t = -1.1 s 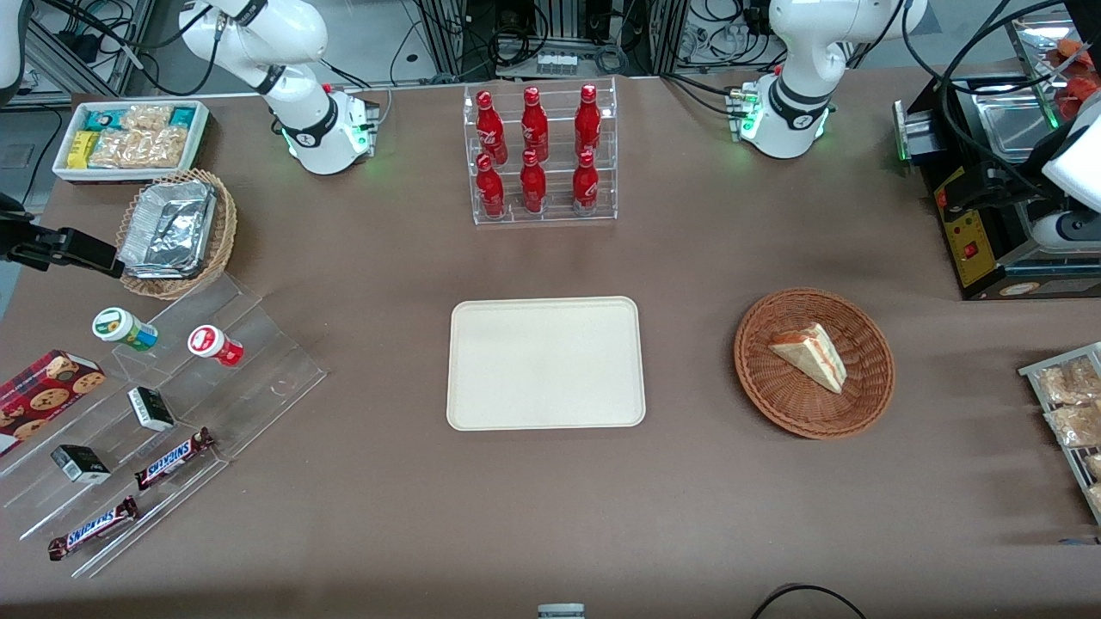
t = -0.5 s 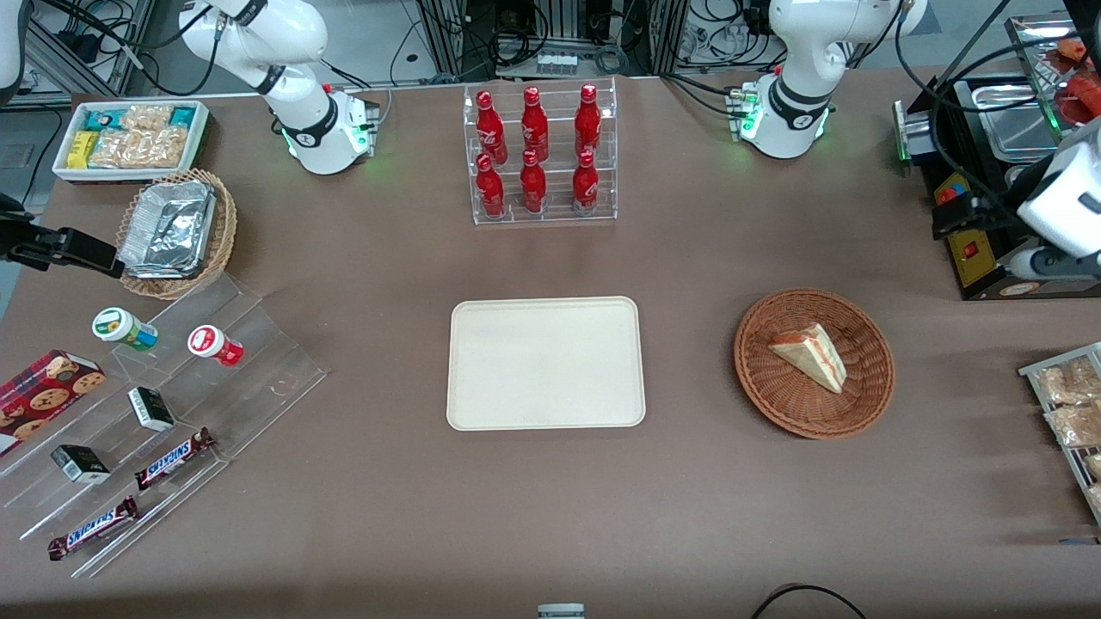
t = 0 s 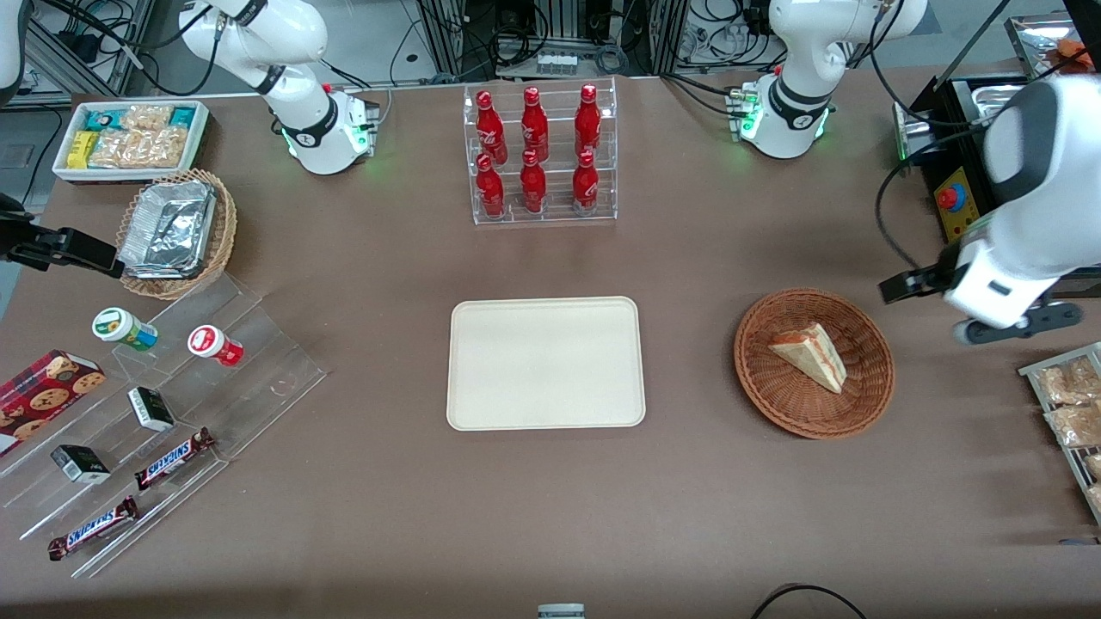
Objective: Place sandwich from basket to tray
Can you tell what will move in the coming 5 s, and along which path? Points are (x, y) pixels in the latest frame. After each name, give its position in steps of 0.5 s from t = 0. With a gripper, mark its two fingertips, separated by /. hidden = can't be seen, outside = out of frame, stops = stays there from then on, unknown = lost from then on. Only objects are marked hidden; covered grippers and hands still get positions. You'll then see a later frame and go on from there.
triangular sandwich: (812, 356) (812, 358) (812, 359) (812, 361) (812, 361) (756, 347) (690, 330) (631, 327) (581, 339) (544, 347) (544, 347)
gripper: (887, 298)/(946, 284) (824, 339)/(863, 310) (810, 345)/(842, 316) (803, 356)/(832, 327) (804, 356)/(817, 341) (806, 349)/(814, 342) (731, 304)/(740, 300) (589, 301)/(597, 300) (537, 322)/(545, 322) (542, 331)/(550, 331) (534, 336)/(557, 336)

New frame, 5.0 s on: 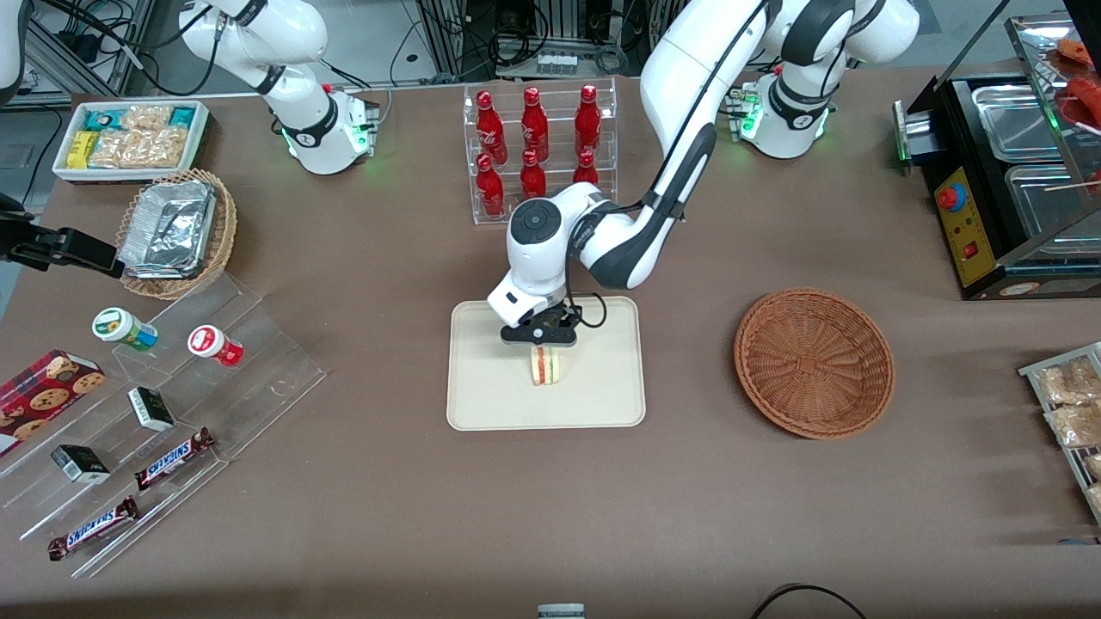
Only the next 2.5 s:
gripper: (535, 335)/(555, 336) (544, 339)/(593, 332) (623, 320)/(679, 303) (782, 302)/(846, 284) (907, 255)/(977, 247) (942, 238)/(1014, 233)

